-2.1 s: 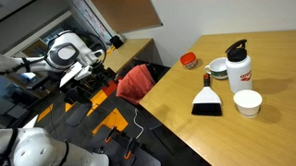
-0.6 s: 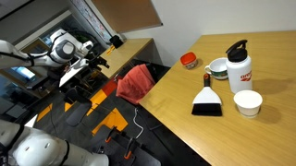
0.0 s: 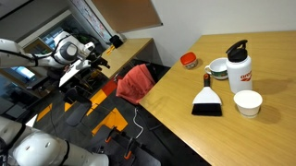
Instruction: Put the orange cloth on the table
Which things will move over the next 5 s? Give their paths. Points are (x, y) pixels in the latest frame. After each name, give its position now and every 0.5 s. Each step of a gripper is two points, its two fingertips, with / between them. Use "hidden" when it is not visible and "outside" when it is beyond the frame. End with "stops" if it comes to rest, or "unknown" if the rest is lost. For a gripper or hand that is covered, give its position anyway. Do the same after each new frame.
gripper: (109, 67)/(102, 70) (113, 66)/(106, 67) (120, 67)/(114, 67) (124, 70)/(117, 68) (124, 71)/(118, 69) (127, 75)/(120, 73) (130, 77)/(124, 74) (130, 76)/(125, 74) (128, 75)/(127, 74) (127, 74)/(127, 74) (119, 69)/(119, 69)

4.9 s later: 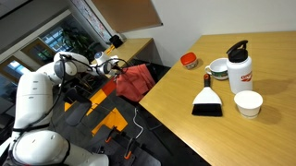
orange cloth: (135, 83) (132, 81) (131, 82) (129, 84) (132, 90) (139, 94) (144, 96) (153, 91) (172, 72) (172, 79) (173, 85)
gripper: (122, 70)/(121, 70) (116, 66)/(115, 65) (112, 64)/(111, 64) (111, 64)/(110, 64) (116, 67)/(115, 67) (129, 70)/(129, 70) (131, 72)/(131, 72) (142, 61)/(142, 60) (150, 34)/(150, 33) (144, 27)/(144, 26) (156, 45)/(157, 44)

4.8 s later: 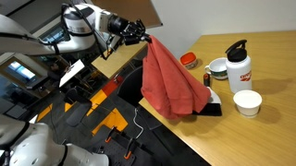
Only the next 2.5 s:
orange cloth: (172, 84) (175, 87) (179, 90) (181, 93) stops
gripper: (151, 39)/(152, 38) (159, 48)/(159, 47) (159, 59)/(159, 58) (159, 76)/(159, 75) (164, 77)/(164, 73) (153, 72)/(155, 64)

